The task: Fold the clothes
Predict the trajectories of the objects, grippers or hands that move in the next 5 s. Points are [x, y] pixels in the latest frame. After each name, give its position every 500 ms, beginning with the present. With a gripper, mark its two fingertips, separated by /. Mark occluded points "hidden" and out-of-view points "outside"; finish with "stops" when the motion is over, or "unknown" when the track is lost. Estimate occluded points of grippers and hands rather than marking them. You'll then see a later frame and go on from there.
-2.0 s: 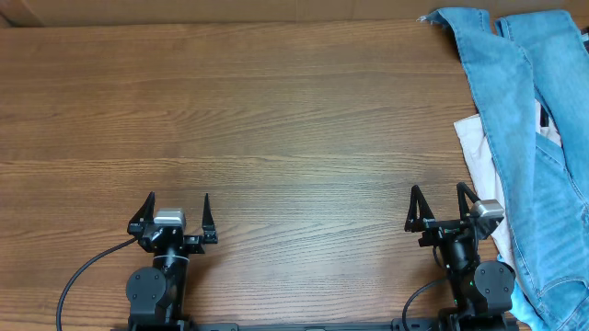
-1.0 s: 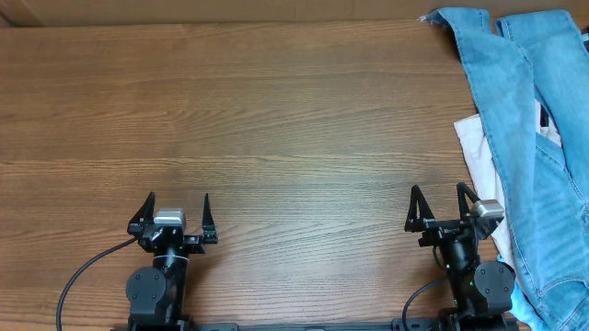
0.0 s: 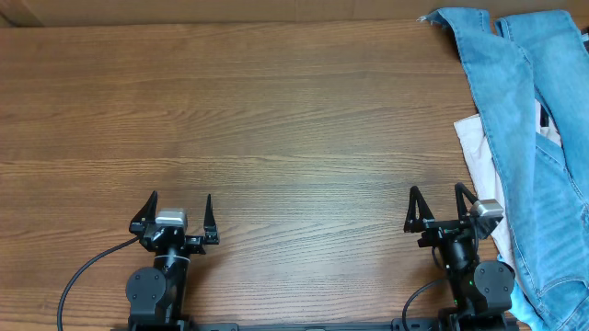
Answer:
blue jeans: [539, 152] [539, 152] [539, 152] [539, 152] [539, 152] [539, 152] [526, 143] [428, 129] [412, 131] stops
robot's left gripper: [157, 193]/[208, 195] [150, 193]/[203, 196] [146, 182]/[200, 185] [158, 172]/[211, 179] [160, 173]/[212, 180] [160, 173]/[212, 180] [160, 173]/[212, 180] [160, 173]/[212, 180] [161, 173]/[213, 180] [184, 169]/[229, 175] [249, 189]/[284, 198]
robot's right gripper: [411, 189]/[454, 185] [424, 187]/[471, 186] [440, 174]/[492, 184] [467, 174]/[516, 197] [501, 212]/[542, 244] [522, 231]/[522, 231] [502, 179]/[502, 179] [352, 146]/[355, 146] [312, 128]/[341, 126] [407, 117]/[462, 128] [437, 124]/[491, 144]

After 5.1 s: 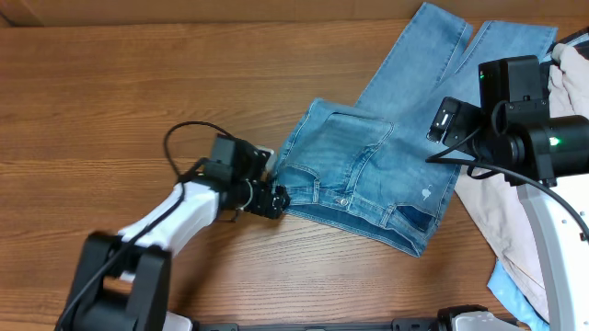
blue jeans: [412, 131] [388, 131] [292, 120] [269, 118] [269, 118] [249, 131] [219, 145] [208, 150] stops
robot's left gripper: [257, 193]/[287, 201] [251, 190]/[252, 190] [60, 126]/[106, 106] [115, 188]/[152, 161] [107, 208]/[144, 180] [125, 212]/[127, 211] [47, 217]/[59, 204] [43, 229]/[74, 194] [52, 216]/[88, 181] [73, 210]/[95, 190] [94, 232]/[116, 210]
robot's right gripper: [437, 125]/[490, 144] [437, 125]/[490, 144] [437, 126]/[491, 145] [437, 126]/[491, 145] [437, 126]/[490, 145] [436, 126]/[490, 145] [435, 123]/[489, 140] [402, 114]/[449, 122] [377, 88]/[420, 89] [355, 89]/[391, 89] [330, 93]/[360, 89]

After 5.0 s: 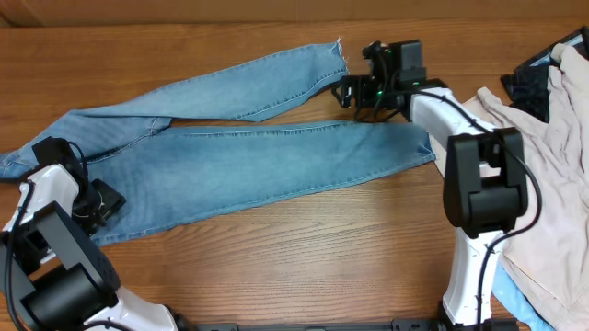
blue jeans: [204, 152] [204, 152] [204, 152] [219, 146] [229, 144] stops
robot's left gripper: [94, 232]/[116, 210] [95, 232]/[116, 211] [95, 232]/[116, 211] [95, 232]/[116, 211] [90, 225]/[114, 204] [98, 224]/[122, 202] [86, 208]/[121, 176] [101, 205]/[134, 173] [101, 237]/[132, 201] stops
robot's right gripper: [330, 93]/[360, 89] [310, 85]/[340, 82] [335, 75]/[336, 75] [389, 66]/[389, 66] [414, 61]/[425, 70] [420, 57]/[453, 75] [443, 100]/[484, 123] [436, 114]/[478, 135] [416, 191]/[455, 213] [412, 207]/[449, 231] [415, 205]/[447, 226]

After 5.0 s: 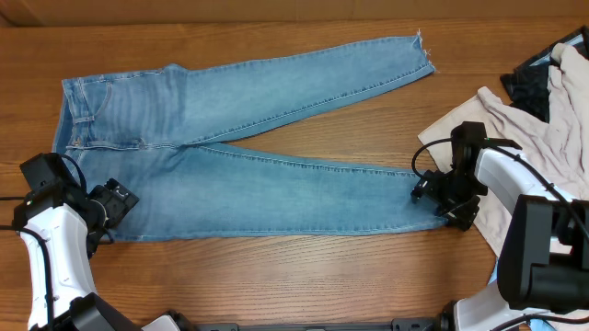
blue jeans: [230, 145] [230, 145] [230, 145] [230, 145] [230, 145] [238, 148] [246, 151] [247, 152] [247, 152] [249, 158] [263, 179]
robot's left gripper: [99, 240]/[130, 202] [99, 239]/[130, 202] [98, 239]/[130, 202] [98, 239]/[129, 202] [98, 242]/[130, 204] [82, 260]/[108, 217] [92, 267]/[109, 230] [85, 254]/[97, 227] [92, 246]/[95, 237] [94, 241]/[94, 241] [63, 250]/[63, 250]
robot's right gripper: [415, 204]/[447, 225] [425, 205]/[458, 229] [414, 203]/[442, 227] [421, 217]/[431, 227] [428, 220]/[428, 220] [456, 229]/[456, 229] [459, 228]/[459, 228] [459, 228]/[459, 228] [459, 228]/[459, 228] [462, 219]/[462, 219] [483, 202]/[483, 202]

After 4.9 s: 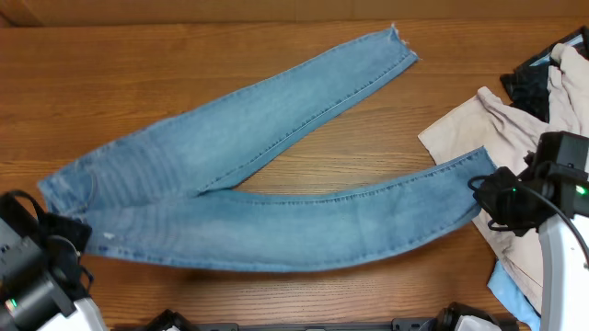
blue jeans: [262, 178] [271, 179] [247, 158] [226, 159] [225, 156] [223, 153] [222, 149] stops
robot's left gripper: [61, 243]/[61, 243] [53, 254]/[53, 254] [43, 213]/[43, 212] [47, 192]/[47, 192] [34, 170]/[34, 170] [43, 172]/[43, 171] [44, 175]/[44, 175] [44, 177]/[44, 177] [42, 179]/[43, 177] [38, 183]/[40, 180] [37, 184]/[40, 178]
robot's right gripper: [481, 201]/[481, 201] [498, 179]/[499, 179] [470, 126]/[470, 127] [431, 85]/[432, 86] [411, 68]/[412, 69] [409, 65]/[410, 65] [399, 64]/[400, 65] [386, 39]/[402, 45] [385, 53]/[405, 59] [386, 68]/[405, 73] [382, 65]/[394, 68]

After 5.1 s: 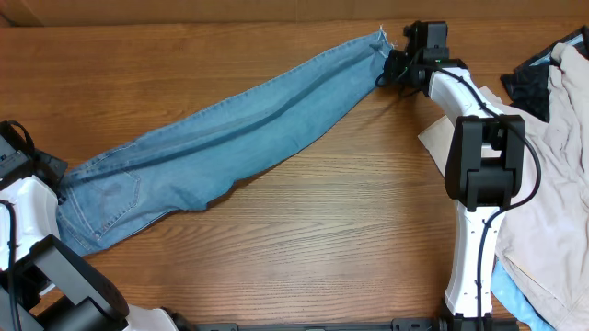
blue jeans: [222, 147] [223, 157] [228, 163] [228, 162] [230, 161] [230, 161] [230, 161] [234, 159] [238, 158] stops
robot's left gripper: [37, 184]/[40, 178] [31, 168]/[31, 168] [38, 159]/[38, 158] [40, 155]/[42, 153] [44, 158]/[51, 151] [49, 161]/[57, 152] [49, 161]/[58, 153] [50, 161]/[59, 153] [52, 161]/[63, 149] [22, 145]/[58, 115] [58, 161]/[65, 153]
robot's right gripper: [386, 68]/[389, 69] [416, 112]/[416, 112] [427, 138]/[427, 138] [422, 127]/[430, 131] [419, 92]/[437, 96] [414, 106]/[431, 109] [413, 115]/[419, 116] [423, 110]/[423, 110] [438, 102]/[439, 102] [449, 103]/[451, 104] [449, 106]/[451, 106]

